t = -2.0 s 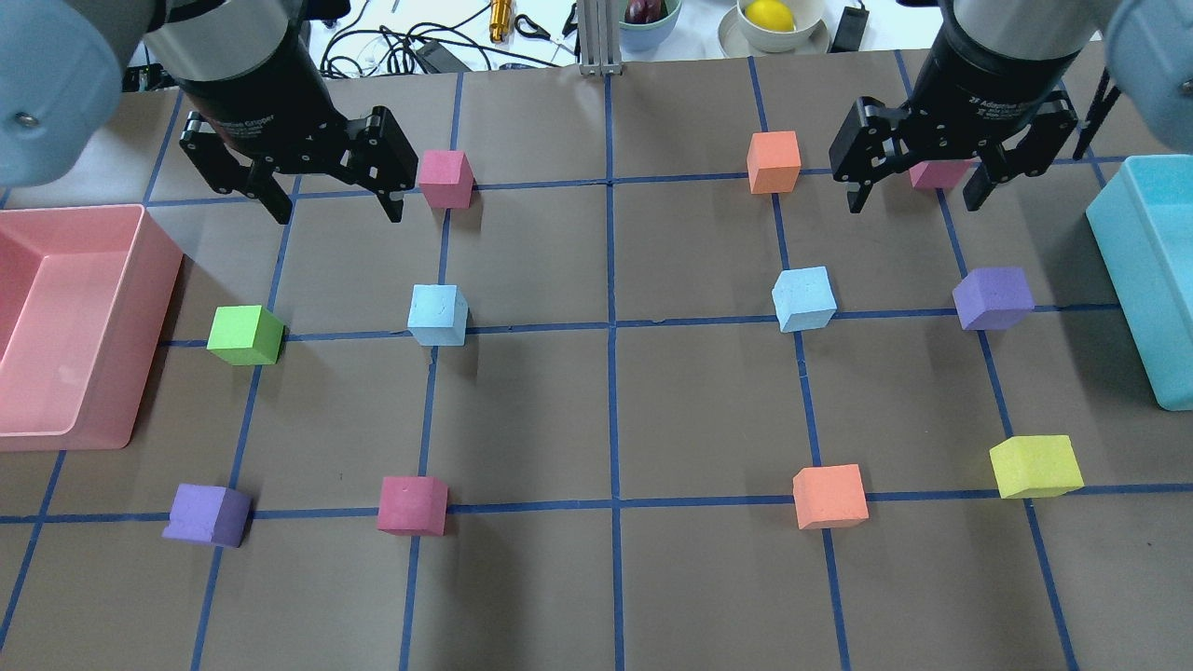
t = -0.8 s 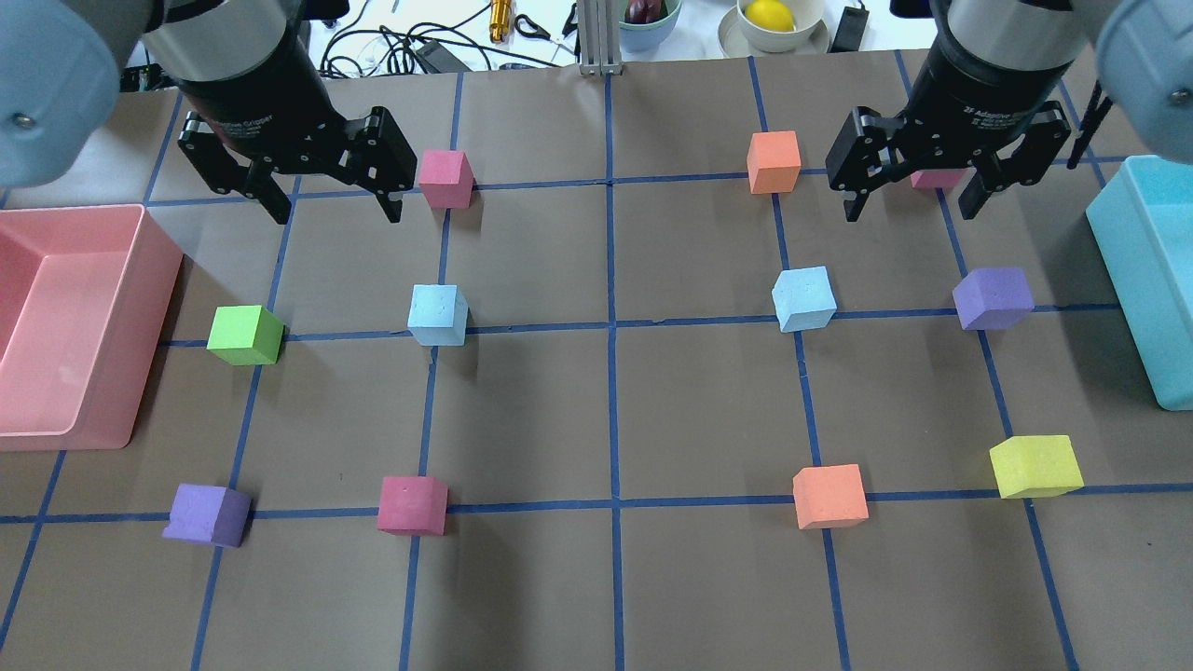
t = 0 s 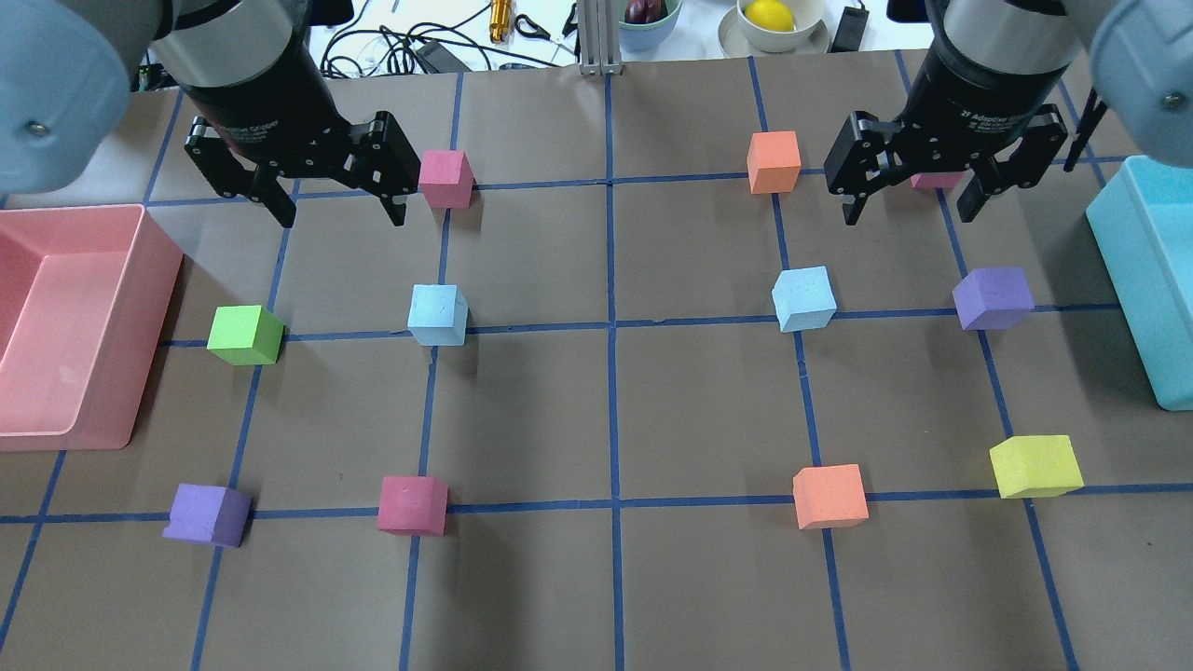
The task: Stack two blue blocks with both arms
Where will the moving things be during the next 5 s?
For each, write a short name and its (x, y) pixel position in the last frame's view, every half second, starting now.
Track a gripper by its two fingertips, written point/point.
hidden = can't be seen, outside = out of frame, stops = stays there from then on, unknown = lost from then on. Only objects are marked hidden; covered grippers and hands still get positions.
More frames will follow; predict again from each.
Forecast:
light blue block: (803, 298) (803, 298) (803, 298) (803, 298) (803, 298) (804, 299) (805, 299) (807, 301) (781, 270) (724, 226) (653, 193)
robot's right gripper: (851, 216)/(956, 215) (852, 217)/(957, 215) (848, 223)/(951, 221) (827, 244)/(919, 244) (799, 244)/(875, 241) (782, 270)/(850, 264) (775, 288)/(840, 282) (778, 299)/(824, 296) (765, 266)/(799, 266) (695, 216)/(728, 220) (621, 174)/(653, 178)

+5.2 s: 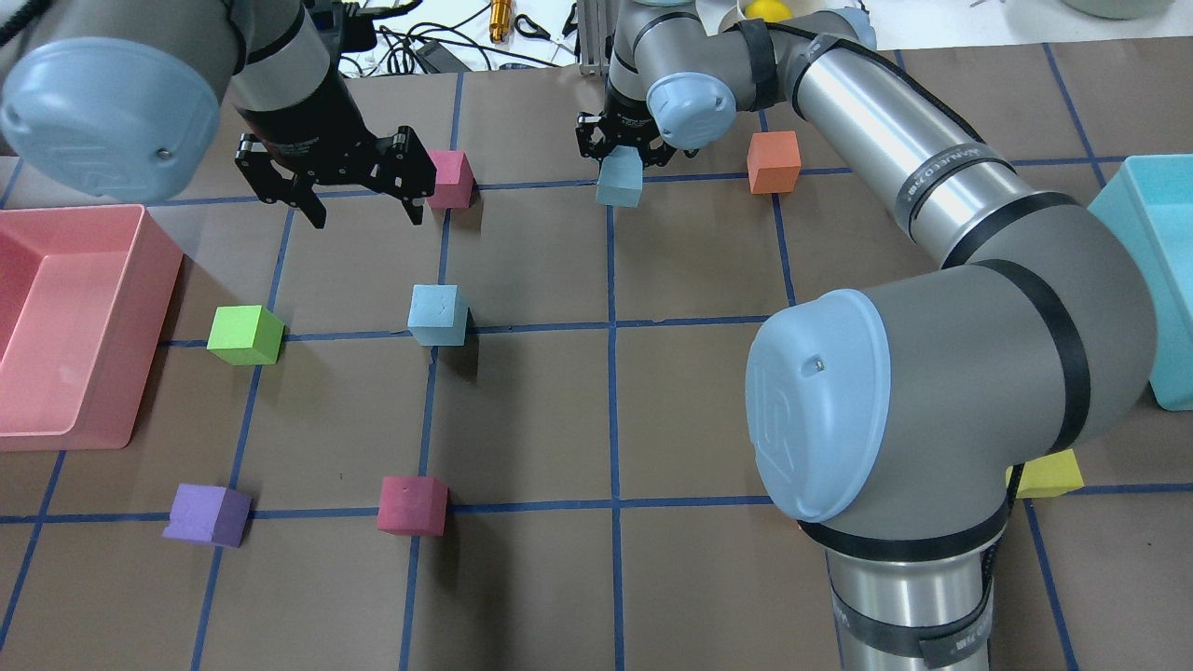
light blue block: (438, 315) (438, 315) (438, 315) (438, 316) (437, 314) (438, 286) (466, 234) (530, 176) (585, 167) (601, 173) (605, 174)
robot's left gripper: (328, 222)/(416, 218) (374, 253)/(448, 250) (397, 280)/(463, 281) (411, 316)/(473, 317) (417, 330)/(471, 331) (427, 315)/(461, 316) (449, 244)/(484, 243) (517, 188)/(553, 190) (573, 172)/(607, 178) (588, 188)/(620, 195) (590, 180)/(623, 187)
robot's right gripper: (605, 171)/(637, 175) (601, 181)/(632, 185) (599, 186)/(630, 192) (599, 190)/(630, 195) (587, 181)/(643, 192) (591, 163)/(650, 174) (636, 125)/(704, 137) (729, 113)/(808, 121) (792, 190)/(885, 194) (809, 218)/(906, 219) (817, 238)/(915, 238)

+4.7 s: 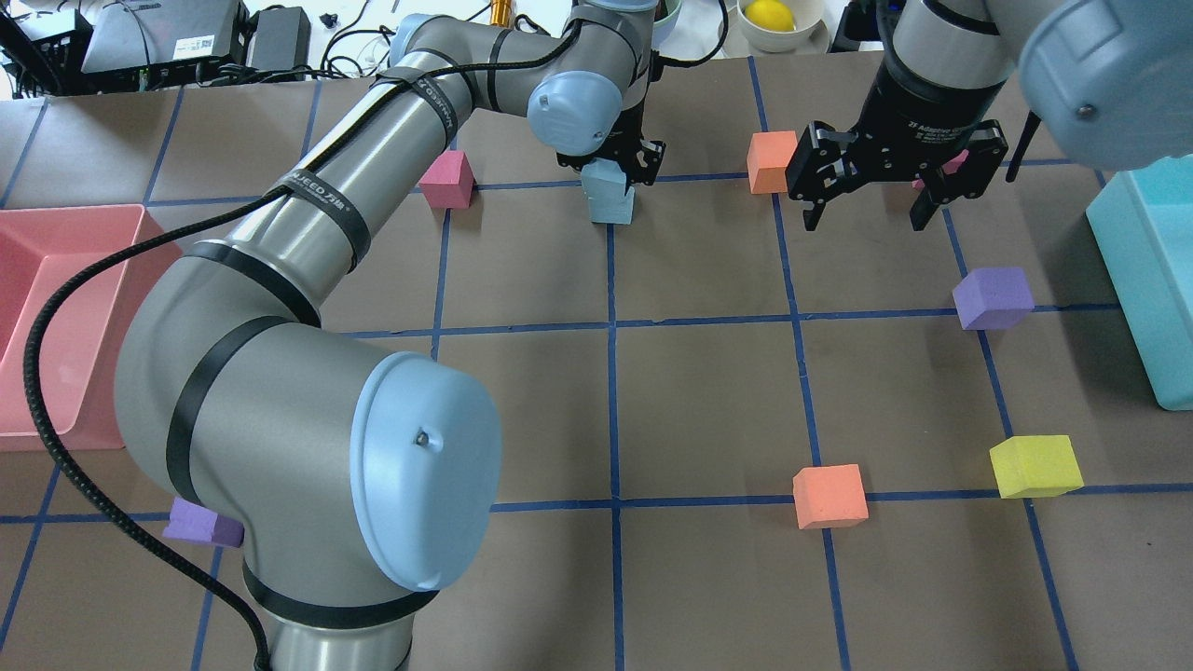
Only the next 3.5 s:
robot's left gripper: (589, 183)/(622, 190) (589, 182)/(624, 188) (580, 180)/(635, 189) (573, 164)/(638, 172) (507, 153)/(584, 159) (396, 184)/(484, 188) (366, 221)/(453, 224) (324, 235)/(415, 236)
robot's right gripper: (812, 224)/(909, 224) (822, 242)/(921, 241) (835, 245)/(935, 244) stops

